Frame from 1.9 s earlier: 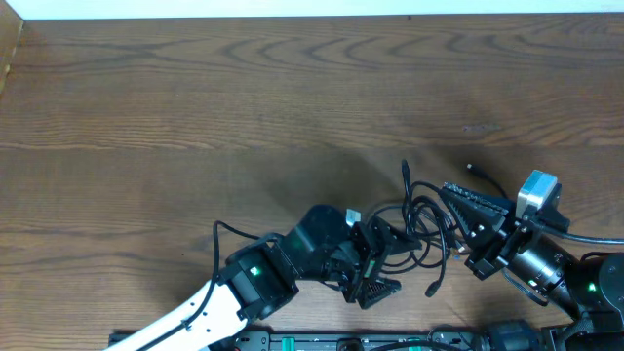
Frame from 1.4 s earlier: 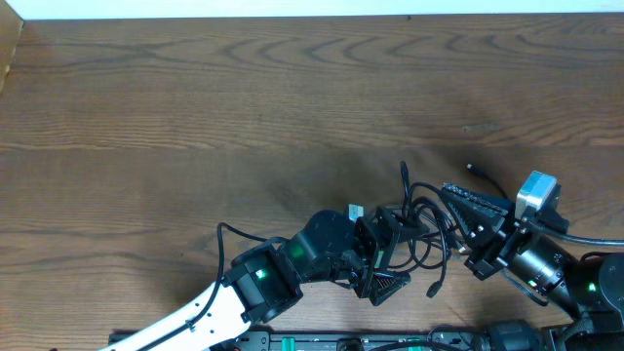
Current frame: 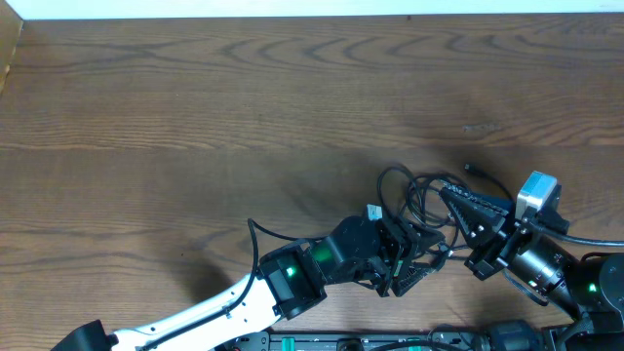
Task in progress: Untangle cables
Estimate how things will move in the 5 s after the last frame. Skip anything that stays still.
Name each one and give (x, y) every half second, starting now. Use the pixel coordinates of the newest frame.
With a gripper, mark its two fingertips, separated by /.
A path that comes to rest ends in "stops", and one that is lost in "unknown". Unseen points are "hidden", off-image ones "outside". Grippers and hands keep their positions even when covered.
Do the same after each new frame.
long black cable: (425, 216) (424, 218) (423, 219) (423, 219) (423, 219) (422, 219) (421, 218) (422, 218) (422, 218) (422, 218) (406, 222)
black USB cable: (437, 214) (434, 215) (432, 216) (431, 216) (431, 216) (430, 216) (430, 216) (431, 216) (431, 216) (431, 216) (420, 219)
thin black cable: (411, 221) (407, 223) (403, 224) (402, 224) (402, 224) (401, 224) (401, 223) (401, 223) (402, 223) (402, 223) (391, 227)
robot's left gripper: (440, 270)/(452, 243) (394, 254)/(412, 233) (358, 234)/(383, 226) (329, 232)/(355, 228) (324, 234)/(351, 233) stops
robot's right gripper: (443, 191)/(443, 191) (431, 215)/(460, 197) (419, 231)/(450, 214) (407, 233)/(435, 220) (405, 232)/(431, 220) (407, 226)/(432, 213) (415, 221)/(439, 206) (420, 227)/(441, 213) (425, 221)/(447, 207) (435, 229)/(459, 213) (416, 231)/(429, 215)

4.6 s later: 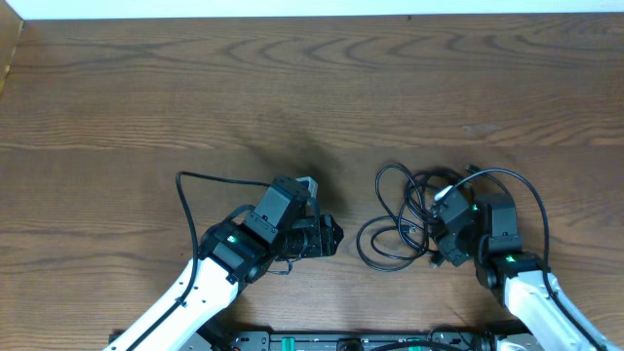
long black cable: (422, 218) (402, 222) (400, 221) (400, 197) (387, 221) (377, 240) (375, 237) stops
black USB cable: (431, 216) (417, 219) (414, 219) (408, 201) (397, 219) (390, 234) stops
thin black cable: (402, 223) (388, 228) (384, 226) (381, 199) (364, 226) (354, 247) stops
robot's left gripper: (324, 233)/(351, 234) (324, 233)/(351, 233) (325, 234)/(352, 234) (347, 221)/(368, 227) (347, 219)/(367, 226) (345, 220)/(366, 223) (324, 236)/(352, 240) (338, 234)/(364, 242) (350, 236)/(373, 243) (363, 247)/(372, 250) (374, 231)/(375, 232)
robot's right gripper: (433, 230)/(456, 213) (415, 231)/(423, 220) (411, 230)/(411, 230) (401, 206)/(401, 206) (401, 205)/(401, 205) (395, 228)/(409, 208) (405, 228)/(441, 214) (414, 220)/(453, 215) (414, 219)/(453, 215) (414, 220)/(453, 215) (404, 228)/(439, 215)

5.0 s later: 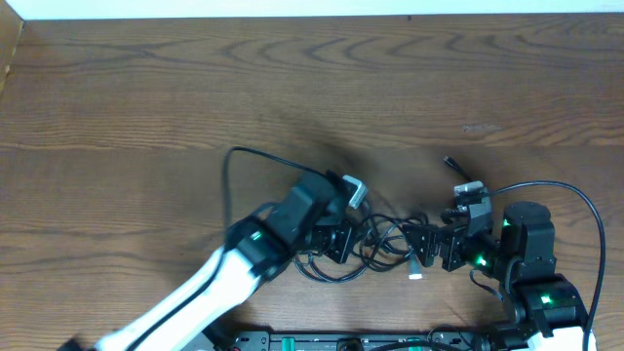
long black cable: (371, 237) (354, 228) (333, 216) (317, 200) (323, 195) (328, 192) (338, 190) (382, 203) (439, 220) (496, 236) (527, 155)
black USB cable: (390, 231) (382, 231) (372, 232) (366, 234) (366, 234) (366, 234) (370, 233) (382, 232) (395, 231) (409, 230) (411, 230)
thin black cable: (357, 246) (346, 241) (339, 241) (343, 250) (343, 250) (344, 250) (355, 249) (377, 248) (395, 248) (412, 248) (415, 248)
robot's left gripper: (374, 231)/(375, 232) (355, 227)/(356, 229) (329, 216)/(330, 219) (289, 192)/(290, 195) (302, 195)/(303, 198) (316, 194)/(316, 197) (300, 133)/(322, 174) (286, 146)/(327, 154) (288, 193)/(332, 198) (292, 217)/(335, 224) (292, 229)/(334, 236)
robot's right gripper: (404, 228)/(439, 215) (393, 228)/(419, 199) (394, 229)/(418, 199) (393, 239)/(417, 206) (374, 240)/(388, 185) (329, 213)/(330, 204) (350, 195)/(350, 195) (413, 173)/(413, 173) (513, 120)/(513, 120) outside outside

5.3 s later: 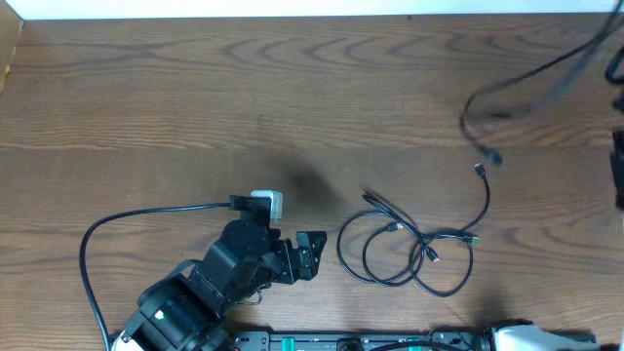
long black cable: (541, 93) (595, 132) (597, 200) (583, 204) (570, 209) (574, 229) stops
black USB cable: (411, 230) (411, 230) (411, 230) (411, 230) (411, 230) (411, 230) (411, 230) (411, 230) (411, 230) (411, 231) (394, 200)
thin black cable: (415, 248) (415, 248) (415, 248) (415, 248) (415, 248) (415, 248) (415, 248) (415, 248) (415, 248) (414, 250) (395, 221)
robot's right gripper: outside outside outside outside outside outside (572, 147)/(600, 169) (448, 171)/(476, 157) (397, 215)/(419, 181) (390, 228)/(394, 222) (389, 216)/(389, 216)

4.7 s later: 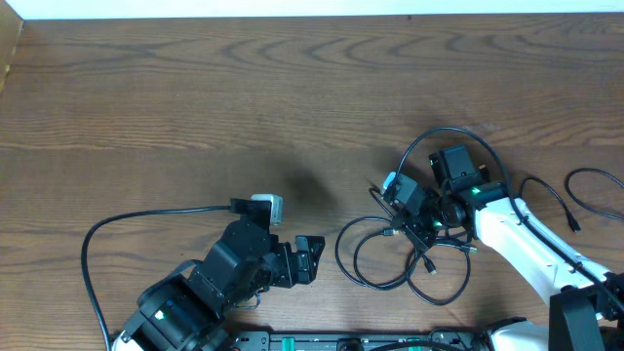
black USB cable: (409, 233) (383, 178) (368, 122) (392, 103) (452, 86) (522, 54) (565, 107) (608, 160) (612, 173) (617, 173) (618, 173)
thin black cable: (412, 253) (383, 200) (345, 174) (330, 185) (332, 194) stops
robot's right gripper: (393, 223)/(393, 223) (378, 179)/(378, 179) (382, 77)/(382, 77) (431, 33)/(431, 33) outside outside outside outside outside outside (516, 116)/(560, 129)

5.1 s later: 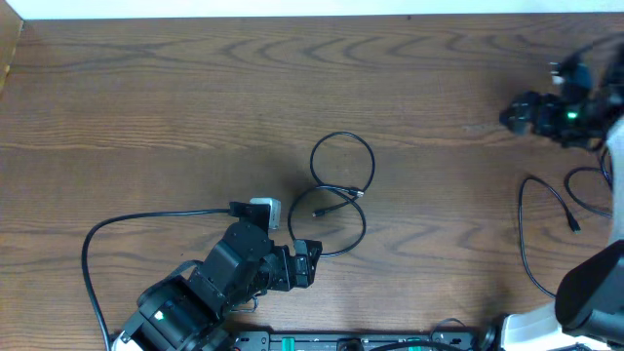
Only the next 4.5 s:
thin black cable: (332, 194) (332, 194) (332, 194) (332, 194) (332, 194) (343, 179) (373, 148) (417, 107) (480, 81) (557, 96)
robot's right gripper: (493, 118)/(536, 124) (391, 157)/(414, 137) (347, 197)/(364, 158) (341, 217)/(351, 175) (337, 217)/(345, 180) (347, 186)/(347, 186) (392, 154)/(392, 154) (458, 89)/(458, 89) (565, 83)/(565, 83) outside

